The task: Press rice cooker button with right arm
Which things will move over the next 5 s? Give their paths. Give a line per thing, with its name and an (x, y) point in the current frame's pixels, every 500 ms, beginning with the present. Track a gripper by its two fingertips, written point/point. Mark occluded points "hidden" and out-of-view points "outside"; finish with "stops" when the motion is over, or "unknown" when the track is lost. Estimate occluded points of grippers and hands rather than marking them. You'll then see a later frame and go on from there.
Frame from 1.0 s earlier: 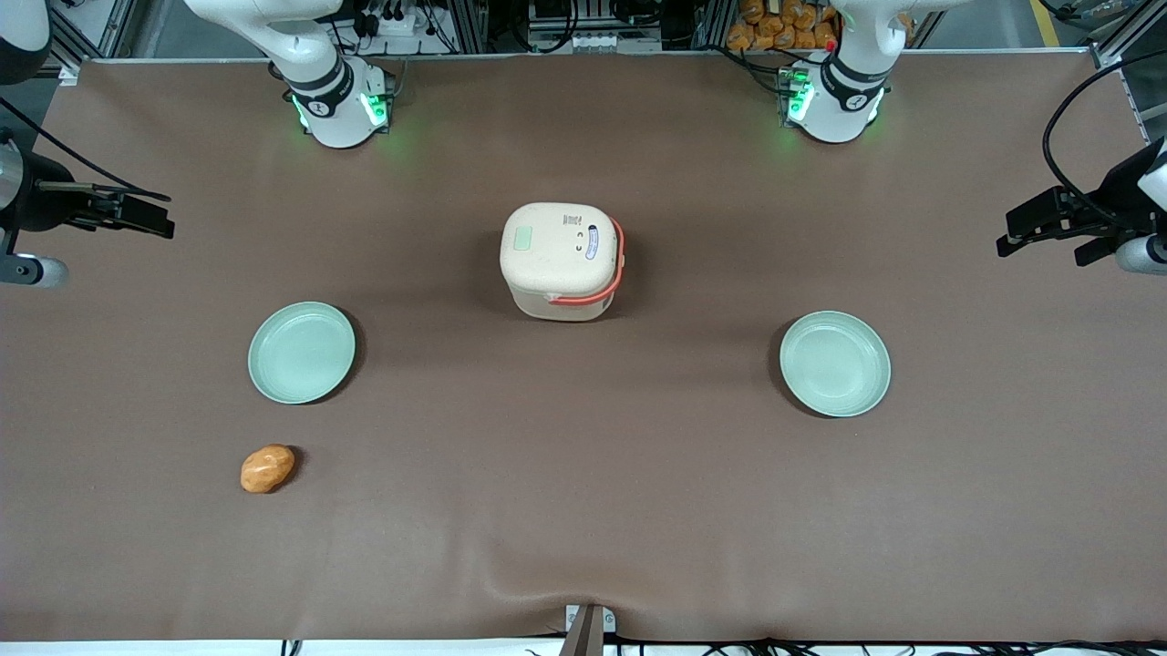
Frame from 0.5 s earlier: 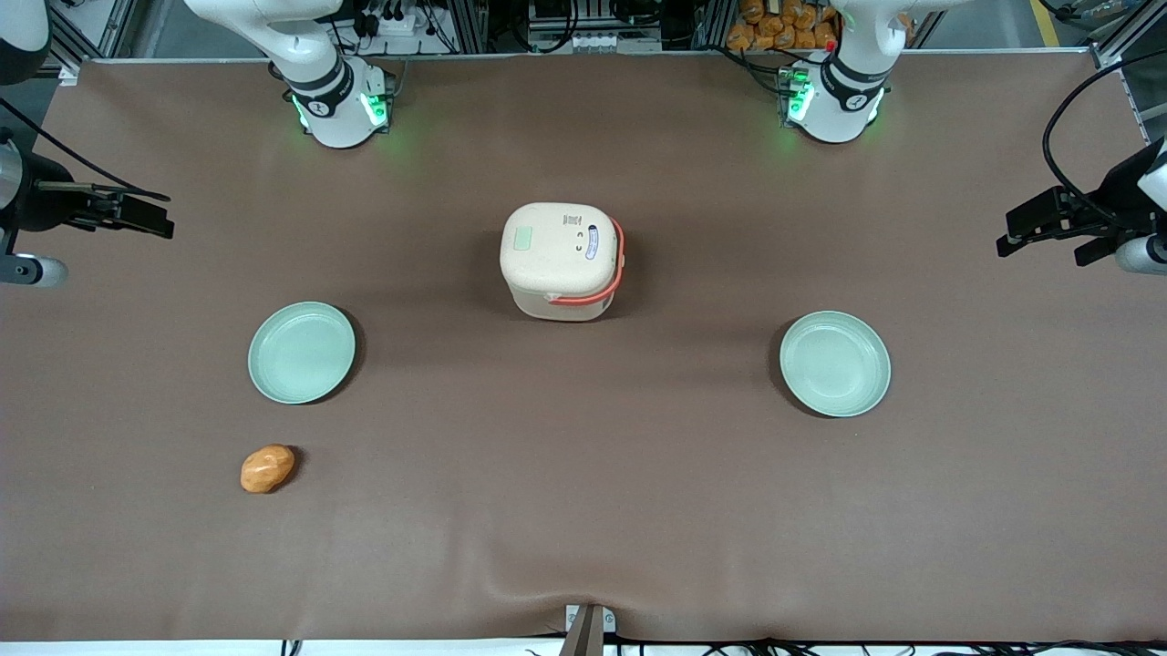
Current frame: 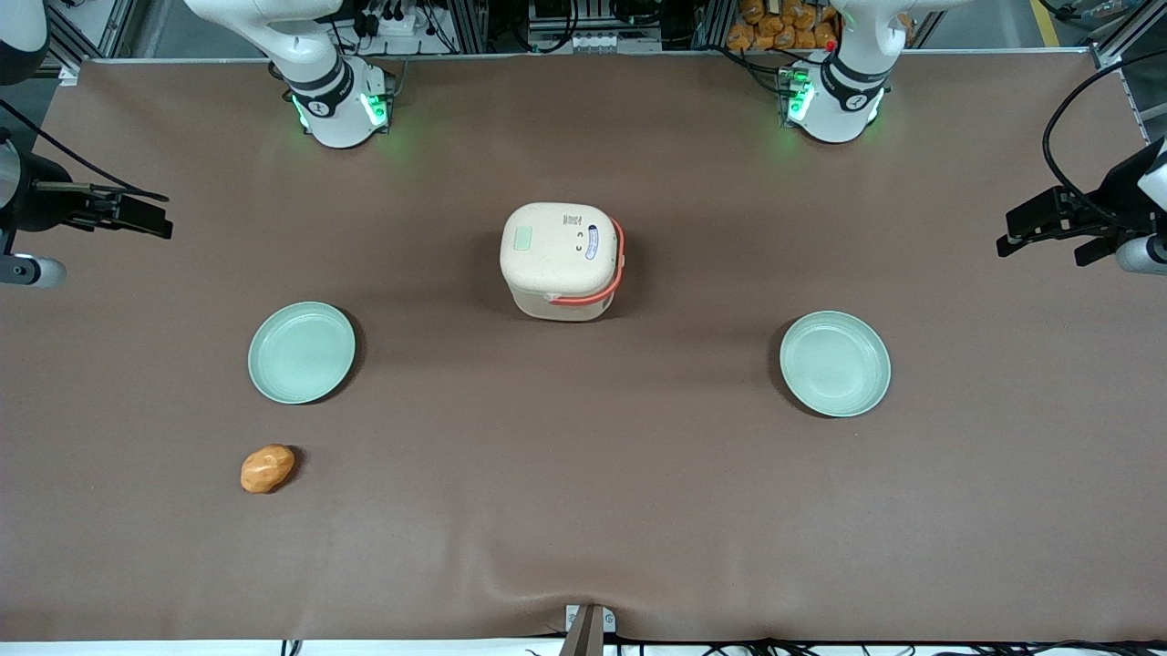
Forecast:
gripper: (96, 225)/(167, 231) (107, 225)/(178, 230) (208, 224)/(276, 215) (434, 213)/(463, 209) (487, 236)/(493, 235) (518, 235)/(519, 235) (524, 230)/(524, 230) (524, 235)/(525, 235) (525, 236)/(525, 236) (524, 238)/(524, 238) (500, 234)/(517, 232)

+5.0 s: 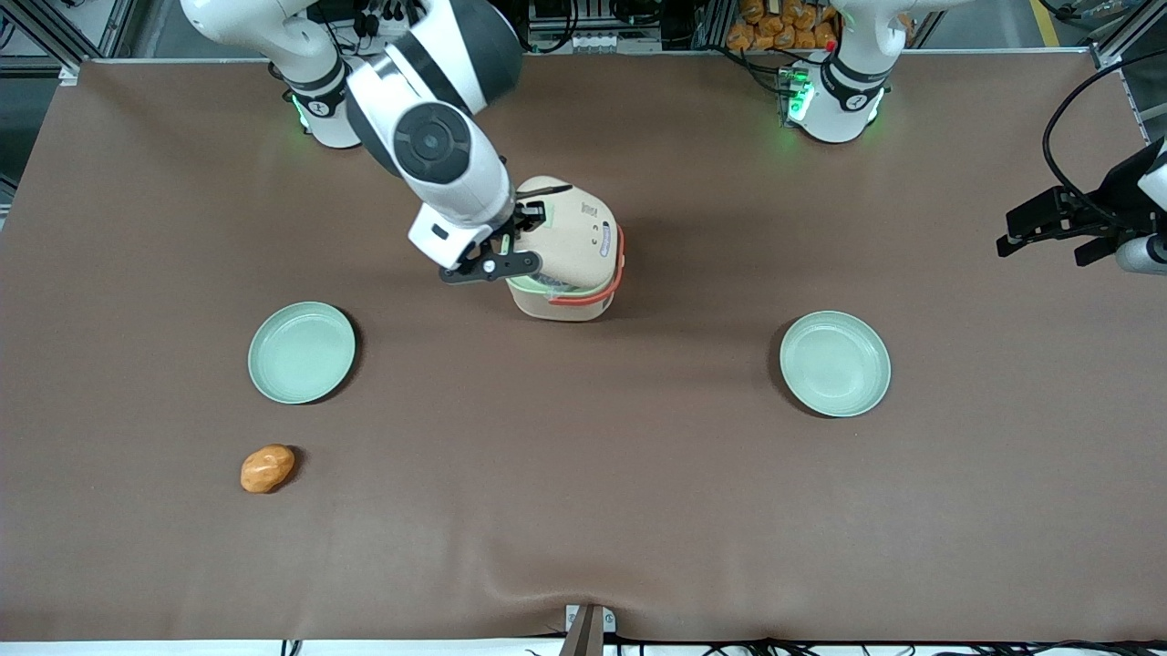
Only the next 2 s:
cream rice cooker lid: (565, 231) (605, 221) stops
gripper: (502, 235)/(517, 232) (424, 232)/(485, 227) (279, 256)/(346, 261) (134, 271)/(207, 276) (70, 266)/(145, 269)

